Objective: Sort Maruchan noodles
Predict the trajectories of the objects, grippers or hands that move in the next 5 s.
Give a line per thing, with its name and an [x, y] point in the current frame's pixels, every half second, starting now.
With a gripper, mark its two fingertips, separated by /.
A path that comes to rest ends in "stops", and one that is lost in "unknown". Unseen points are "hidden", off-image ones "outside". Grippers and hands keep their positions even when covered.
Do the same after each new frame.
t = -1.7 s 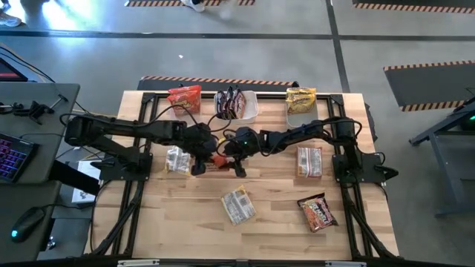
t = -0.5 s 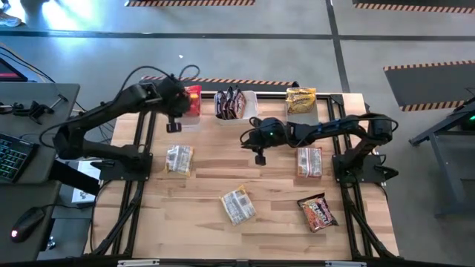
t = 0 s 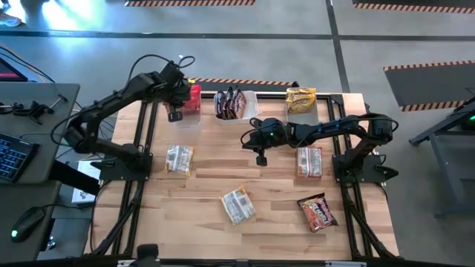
robot's left gripper: [183, 103]/[183, 103] [189, 104]/[189, 104] [182, 105]/[183, 107] [181, 100]/[182, 105] [181, 99]/[183, 106] [180, 94]/[184, 101] [207, 111]/[209, 116] [217, 118]/[218, 122] [225, 125]/[225, 127] [225, 126]/[226, 129] [226, 139]/[226, 141]
robot's right gripper: [242, 147]/[242, 147] [243, 148]/[243, 148] [243, 148]/[243, 147] [243, 147]/[243, 147] [243, 148]/[243, 147] [242, 147]/[242, 147] [244, 140]/[244, 140] [243, 134]/[243, 134] [253, 133]/[253, 133] [271, 163]/[273, 159] [243, 189]/[244, 182]

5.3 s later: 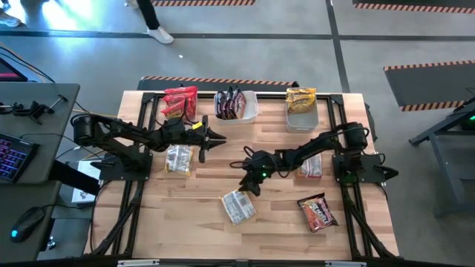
yellow noodle packet: [238, 205] [238, 208] [238, 208] [238, 208] [238, 208] [240, 209] [239, 208] [241, 199] [243, 189] [249, 171] [244, 159]
robot's left gripper: [226, 139]/[226, 142] [226, 139]/[226, 142] [226, 140]/[226, 143] [219, 178]/[217, 183] [223, 192]/[219, 201] [227, 200]/[224, 207] [226, 199]/[226, 199] [229, 187]/[229, 187] [232, 179]/[232, 179] [242, 160]/[242, 160] [247, 147]/[247, 147]
robot's right gripper: [239, 190]/[239, 185] [240, 190]/[240, 189] [243, 173]/[243, 173] [253, 154]/[253, 154] [254, 159]/[254, 159] [254, 160]/[254, 160] [255, 158]/[255, 158] [267, 148]/[267, 148] [270, 145]/[270, 145] [268, 149]/[271, 141] [258, 156]/[265, 144]

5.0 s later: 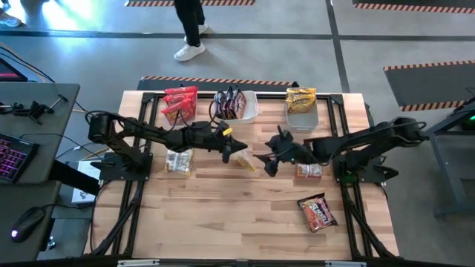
yellow noodle packet: [244, 159] [239, 167] [238, 170] [241, 168] [245, 164] [248, 160] [248, 161] [248, 161] [248, 160] [273, 138] [299, 113]
robot's left gripper: [247, 147]/[247, 147] [234, 168]/[234, 170] [225, 176]/[226, 186] [227, 178]/[228, 185] [238, 177]/[238, 177] [245, 172]/[245, 172] [245, 173]/[245, 173] [246, 171]/[246, 171] [245, 164]/[244, 168] [234, 140]/[234, 146] [232, 132]/[233, 137]
robot's right gripper: [258, 156]/[265, 144] [253, 160]/[260, 148] [254, 157]/[260, 144] [254, 157]/[260, 144] [254, 167]/[257, 152] [256, 174]/[255, 159] [251, 168]/[250, 154] [250, 167]/[248, 157] [249, 164]/[248, 159] [263, 142]/[263, 137] [300, 110]/[299, 105]

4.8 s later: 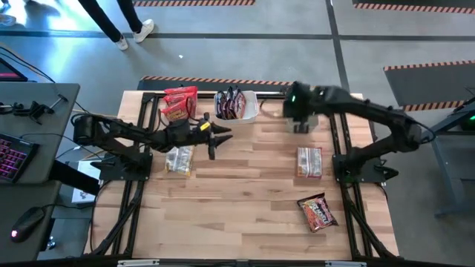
red noodle packet: [310, 162] [310, 162] [310, 162] [310, 162] [310, 162] [310, 162] [310, 162] [310, 162] [310, 162] [309, 161] [286, 161]
robot's right gripper: [291, 115]/[291, 110] [301, 109]/[300, 105] [301, 109]/[301, 105] [300, 110]/[300, 105] [297, 108]/[299, 98] [299, 107]/[300, 96] [302, 105]/[305, 96] [303, 134]/[303, 132] [307, 174]/[311, 164] [308, 175]/[310, 168] [286, 173]/[286, 173]

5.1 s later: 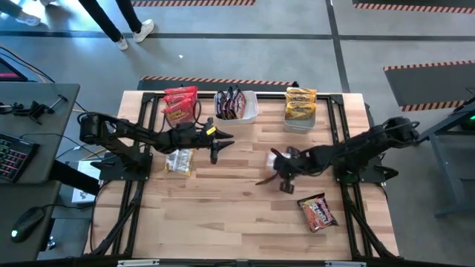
red noodle packet: [281, 161] [260, 156] [260, 159] [261, 158] [260, 158] [258, 159] [254, 159] [250, 159] [246, 159] [240, 159] [240, 154]
robot's left gripper: [234, 138]/[234, 142] [237, 153]/[238, 160] [251, 163]/[250, 175] [255, 166]/[255, 172] [253, 169]/[253, 169] [256, 161]/[256, 161] [257, 156]/[257, 156] [254, 152]/[254, 152] [245, 152]/[246, 160] [238, 153]/[237, 166] [235, 157]/[235, 161]
robot's right gripper: [279, 172]/[279, 172] [261, 159]/[261, 159] [261, 158]/[261, 158] [267, 155]/[267, 155] [280, 169]/[281, 160] [272, 165]/[273, 154] [261, 164]/[263, 153] [255, 164]/[256, 157] [247, 164]/[247, 160] [237, 163]/[237, 158] [236, 161]/[237, 154]

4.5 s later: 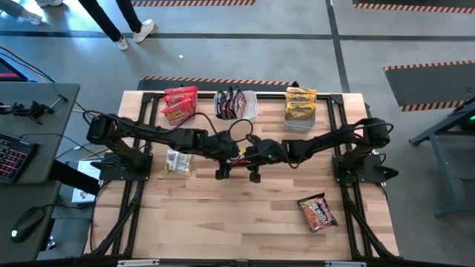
red noodle packet: [240, 159] [240, 154] [240, 150] [240, 146] [240, 142] [240, 138] [239, 137] [238, 138] [244, 141] [250, 143] [255, 145]
robot's left gripper: [238, 153]/[237, 166] [235, 157]/[235, 161] [232, 155]/[233, 159] [233, 141]/[233, 145] [233, 138]/[233, 143] [232, 135]/[232, 140] [232, 134]/[233, 141] [233, 136]/[234, 145] [229, 137]/[232, 146] [227, 145]/[230, 152] [233, 135]/[236, 146]
robot's right gripper: [237, 163]/[237, 158] [236, 161]/[237, 154] [255, 157]/[257, 146] [254, 154]/[255, 143] [251, 148]/[249, 136] [249, 143]/[249, 136] [248, 140]/[248, 134] [247, 141]/[247, 135] [251, 141]/[251, 135] [263, 146]/[263, 141] [263, 146]/[263, 140]

